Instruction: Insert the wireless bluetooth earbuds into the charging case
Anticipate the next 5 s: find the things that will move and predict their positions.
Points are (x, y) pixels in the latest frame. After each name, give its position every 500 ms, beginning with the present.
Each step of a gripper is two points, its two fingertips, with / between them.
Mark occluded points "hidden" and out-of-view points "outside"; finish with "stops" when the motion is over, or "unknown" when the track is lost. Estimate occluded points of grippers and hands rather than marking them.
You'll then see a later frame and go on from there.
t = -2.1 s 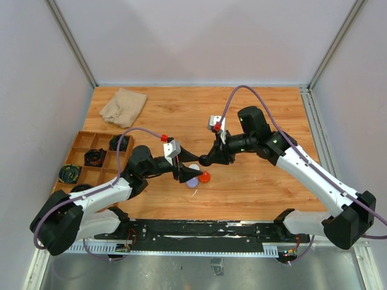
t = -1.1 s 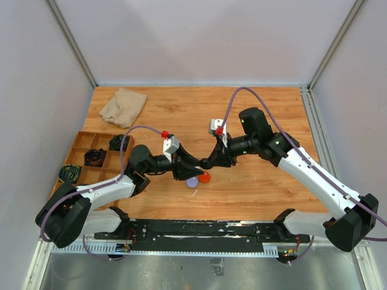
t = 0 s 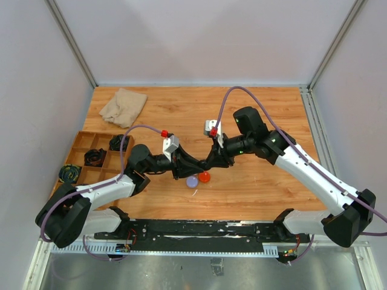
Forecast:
black charging case: (203, 164) (201, 162) (197, 162) (196, 163) (194, 164) (185, 159) (182, 158) stops
black earbud: hidden hidden hidden hidden hidden hidden (270, 145) (270, 145) (270, 145) (269, 149) (254, 154)
robot's left gripper: (203, 166)/(204, 170) (199, 163)/(200, 167) (196, 161)/(197, 165) (195, 163)/(196, 168) (193, 167)/(194, 171) (185, 161)/(186, 165) (181, 161)/(183, 165) stops
robot's right gripper: (206, 165)/(206, 161) (204, 165)/(206, 149) (198, 165)/(202, 145) (199, 162)/(204, 141) (199, 157)/(207, 135) (215, 144)/(230, 130) (243, 134)/(260, 130) (267, 138)/(277, 138) (267, 142)/(274, 143) (268, 145)/(272, 146) (255, 156)/(258, 156)

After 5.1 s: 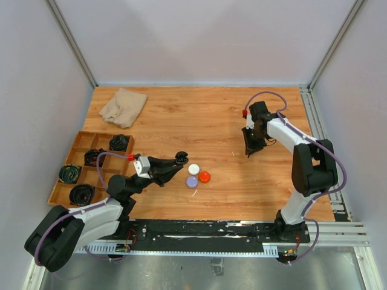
robot's left gripper: (180, 161)/(182, 165) (176, 154)/(179, 158) (180, 157)/(183, 160) (182, 158)/(184, 162) (183, 158)/(184, 162) (182, 158)/(183, 162) stops
robot's right gripper: (246, 154)/(249, 153) (225, 145)/(228, 143) (206, 143)/(209, 141) (189, 152)/(191, 148) (186, 152)/(188, 148) (181, 158)/(182, 154) (182, 154)/(184, 150) (182, 155)/(183, 151) (181, 157)/(182, 153) (180, 158)/(182, 153) (180, 164)/(184, 151)

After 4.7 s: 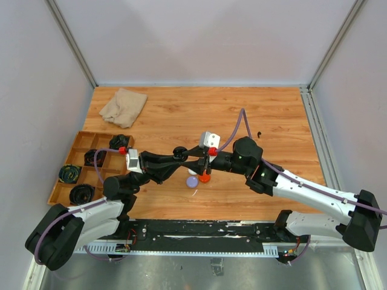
robot's right gripper: (180, 163)/(182, 153) (182, 162)/(186, 149) (181, 164)/(188, 147) (180, 160)/(190, 142) (185, 157)/(197, 140) (197, 153)/(210, 138) (228, 140)/(243, 134) (247, 132)/(260, 132) (257, 132)/(266, 131) (256, 134)/(263, 133) (258, 135)/(261, 135)

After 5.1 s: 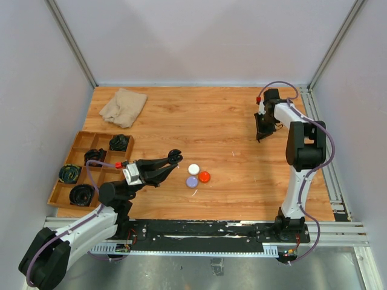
black charging case: (175, 156) (175, 154) (176, 152) (178, 150) stops
black earbud: (259, 140) (248, 142) hidden hidden hidden hidden hidden hidden hidden hidden hidden
robot's left gripper: (174, 158)/(177, 163) (174, 156)/(177, 161) (175, 156)/(178, 160) (178, 153)/(180, 158) stops
robot's right gripper: (258, 138)/(261, 138) (247, 140)/(250, 140) (222, 135)/(225, 133) (204, 137)/(206, 135) (187, 148)/(189, 144) (180, 149)/(182, 145) (178, 150)/(180, 146) (178, 150)/(180, 147) (179, 151)/(181, 147) (178, 158)/(182, 149) (178, 170)/(180, 160)

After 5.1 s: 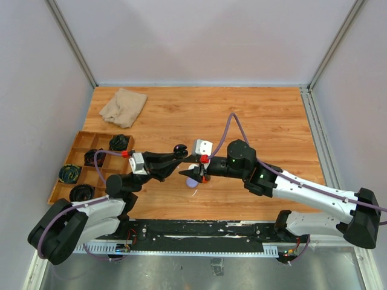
black charging case: (180, 151) (182, 153) (184, 155) (185, 155) (185, 156) (184, 156) (187, 159) (189, 160) (189, 158) (188, 155) (181, 166)
robot's left gripper: (180, 154)/(182, 158) (182, 156)/(184, 160) (184, 157)/(186, 162) (184, 158)/(186, 162) (184, 157)/(185, 162) (184, 158)/(186, 163) (187, 160)/(188, 165) (189, 163)/(190, 167) (188, 160)/(190, 164) (186, 157)/(188, 160) (179, 171)/(182, 171)
robot's right gripper: (179, 172)/(181, 161) (185, 167)/(188, 155) (184, 167)/(187, 155) (184, 168)/(187, 157) (181, 173)/(183, 164) (174, 170)/(176, 158) (184, 177)/(186, 154) (189, 176)/(192, 152) (188, 178)/(190, 155) (193, 173)/(199, 150) (213, 166)/(228, 148)

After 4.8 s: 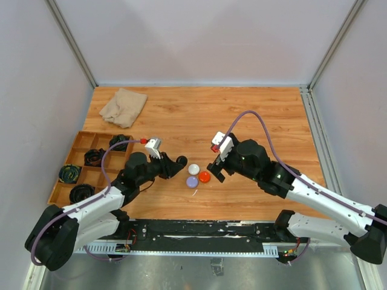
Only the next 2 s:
black charging case: (181, 161) (182, 171) stops
robot's left gripper: (180, 165)/(183, 166) (181, 175)/(184, 174) (176, 174)/(189, 171) (154, 161)/(171, 157) (126, 155)/(142, 152)
robot's right gripper: (209, 167)/(222, 147) (217, 167)/(234, 151) (223, 163)/(243, 149) (251, 159)/(275, 155) (265, 160)/(290, 160)

